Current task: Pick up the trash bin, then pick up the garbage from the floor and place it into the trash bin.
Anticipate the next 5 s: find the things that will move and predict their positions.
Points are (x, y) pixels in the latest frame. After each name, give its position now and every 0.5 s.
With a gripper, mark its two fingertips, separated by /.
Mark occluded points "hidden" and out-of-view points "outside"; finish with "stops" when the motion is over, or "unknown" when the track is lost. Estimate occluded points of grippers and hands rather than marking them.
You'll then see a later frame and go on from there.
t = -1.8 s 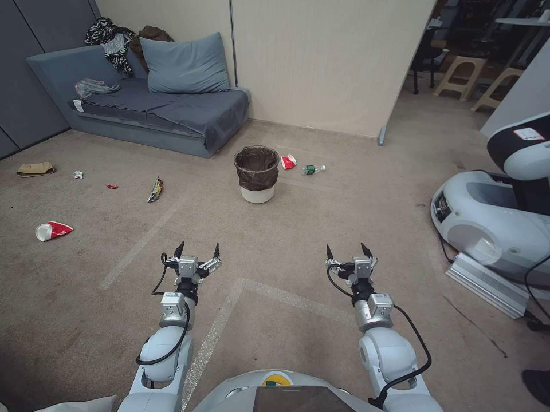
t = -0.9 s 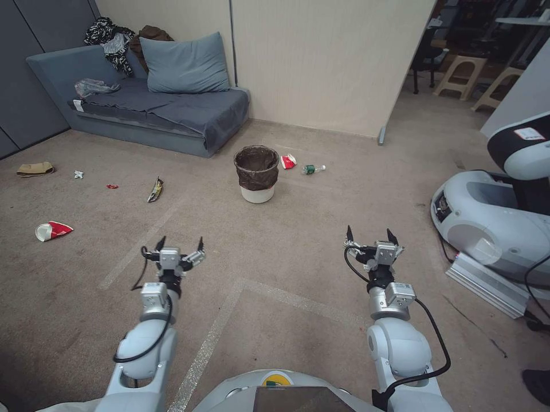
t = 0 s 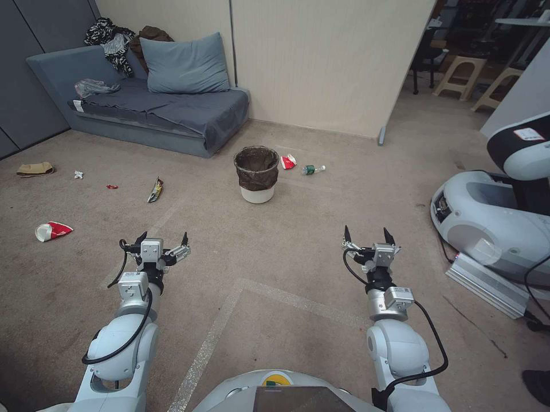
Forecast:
white trash bin with dark liner: (257, 174) (255, 190) (253, 205) (251, 232) (250, 264) (249, 273) (249, 273) (249, 273) (249, 274) stops
clear plastic bottle with green label: (313, 170) (316, 182) (319, 195) (324, 215) (330, 238) (332, 245) stops
crushed red and white paper cup: (288, 161) (289, 172) (290, 184) (293, 202) (295, 223) (296, 228) stops
robot's left gripper: (148, 231)/(187, 231) (148, 231)/(188, 231) (149, 231)/(188, 231) (150, 231)/(189, 231) (150, 230)/(189, 231) (183, 248)/(217, 245) (206, 257)/(237, 254) (207, 265)/(235, 260) (210, 274)/(232, 269) (222, 273)/(229, 272) (223, 272)/(224, 272)

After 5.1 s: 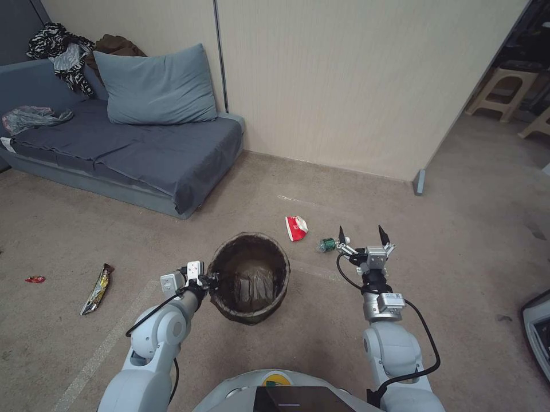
white trash bin with dark liner: (249, 278) (239, 259) (237, 253) (237, 252) (238, 254) (238, 255) (241, 256) stops
clear plastic bottle with green label: (332, 245) (332, 245) (333, 247) (339, 266) (343, 282) stops
crushed red and white paper cup: (296, 228) (296, 228) (297, 231) (299, 247) (301, 261) stops
robot's left gripper: (221, 268)/(222, 268) (206, 241)/(207, 241) (203, 239)/(203, 239) (203, 240)/(203, 240) (203, 241)/(204, 241) (202, 242)/(203, 242) (206, 242)/(207, 242) (209, 243)/(210, 243) (211, 243)/(211, 243) (211, 244)/(212, 244) (207, 245)/(208, 245)
robot's right gripper: (378, 226)/(341, 226) (377, 227)/(340, 227) (378, 228)/(342, 227) (376, 229)/(340, 228) (371, 225)/(336, 231) (355, 244)/(333, 264) (358, 254)/(351, 281) (359, 258)/(357, 285) (356, 257)/(353, 285) (344, 254)/(340, 281) (327, 262)/(322, 288)

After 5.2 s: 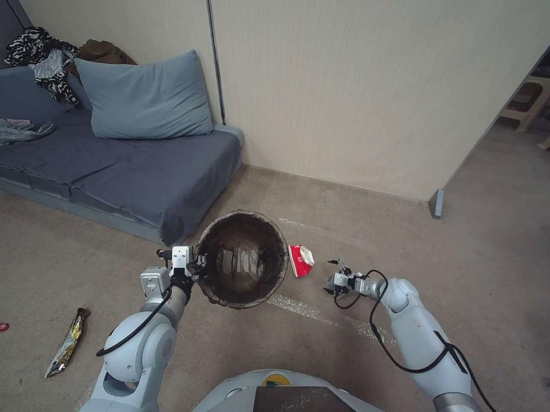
white trash bin with dark liner: (242, 259) (245, 260) (246, 260) (244, 261) (242, 261) (243, 260) (244, 258) (247, 259) (258, 269) (267, 277) (268, 276)
clear plastic bottle with green label: (343, 282) (343, 282) (343, 282) (345, 284) (347, 289) (354, 293) (357, 288) (356, 273) (338, 227) (320, 198) (299, 238)
robot's left gripper: (207, 245)/(208, 245) (211, 245)/(211, 245) (211, 246)/(212, 246) (208, 246)/(209, 246) (208, 246)/(209, 246) (209, 246)/(209, 246) (208, 245)/(209, 245) (209, 244)/(210, 244) (211, 245)/(212, 245) (230, 260)/(231, 260) (240, 261)/(240, 261)
robot's right gripper: (327, 262)/(323, 288) (339, 270)/(335, 296) (337, 272)/(333, 298) (337, 278)/(331, 303) (338, 281)/(332, 302) (339, 285)/(335, 301) (339, 286)/(336, 298) (341, 283)/(338, 294) (343, 252)/(335, 261) (327, 165)/(312, 172) (252, 235)/(239, 247)

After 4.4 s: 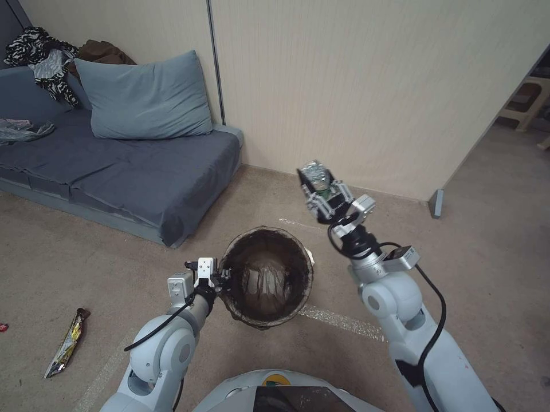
white trash bin with dark liner: (266, 277) (268, 276) (269, 274) (261, 271) (247, 266) (233, 262) (233, 263) (235, 266) stops
clear plastic bottle with green label: (324, 190) (303, 230) (282, 271) (265, 286) (252, 284) (238, 283) (238, 284) (241, 287) stops
robot's left gripper: (224, 255)/(225, 255) (240, 261)/(240, 261) (239, 259)/(239, 259) (236, 257)/(237, 257) (212, 253)/(212, 253) (195, 249)/(196, 249) (199, 248)/(200, 248) (202, 253)/(202, 253) stops
robot's right gripper: (341, 173)/(326, 180) (256, 226)/(243, 238) (254, 243)/(238, 257) (261, 242)/(236, 268) (330, 183)/(291, 204) (371, 220)/(332, 226) (357, 222)/(322, 229) (312, 237)/(288, 242) (306, 247)/(285, 254) (310, 242)/(292, 248) (304, 248)/(297, 251)

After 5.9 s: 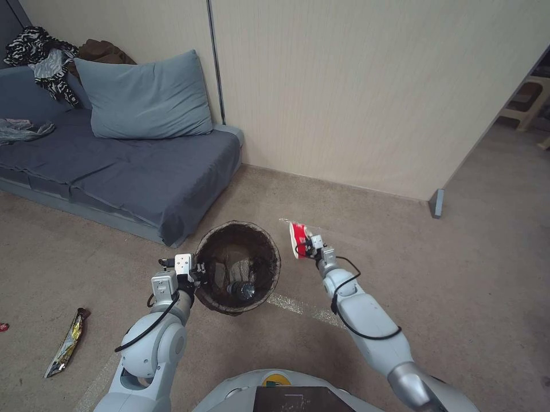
crushed red and white paper cup: (301, 240) (274, 192) (244, 245) (241, 265) (244, 276) (239, 276) (235, 273) stops
robot's left gripper: (204, 255)/(204, 255) (209, 258)/(209, 258) (215, 260)/(215, 259) (214, 258)/(214, 258) (214, 258)/(214, 258) (204, 255)/(204, 255) stops
robot's right gripper: (306, 233)/(304, 233) (287, 185)/(285, 186) (253, 238)/(252, 240) (250, 251)/(244, 256) (260, 243)/(240, 263) (333, 221)/(298, 232) (349, 242)/(315, 246) (347, 238)/(313, 243) (344, 238)/(310, 242) stops

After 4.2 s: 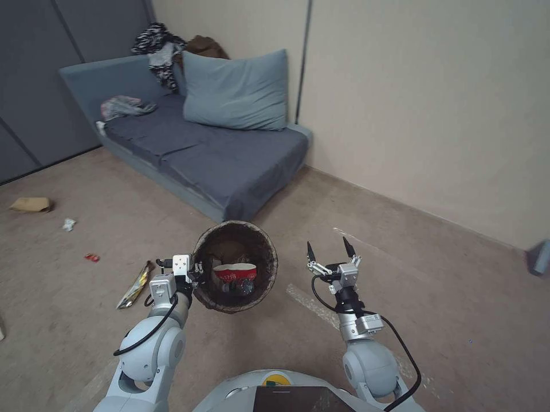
robot's right gripper: (341, 238)/(308, 242) (341, 238)/(308, 242) (340, 238)/(306, 243) (339, 238)/(306, 243) (340, 237)/(306, 242) (344, 238)/(310, 242) (347, 238)/(314, 242) (346, 238)/(313, 242) (347, 239)/(314, 248) (336, 257)/(311, 281) (353, 285)/(350, 320)

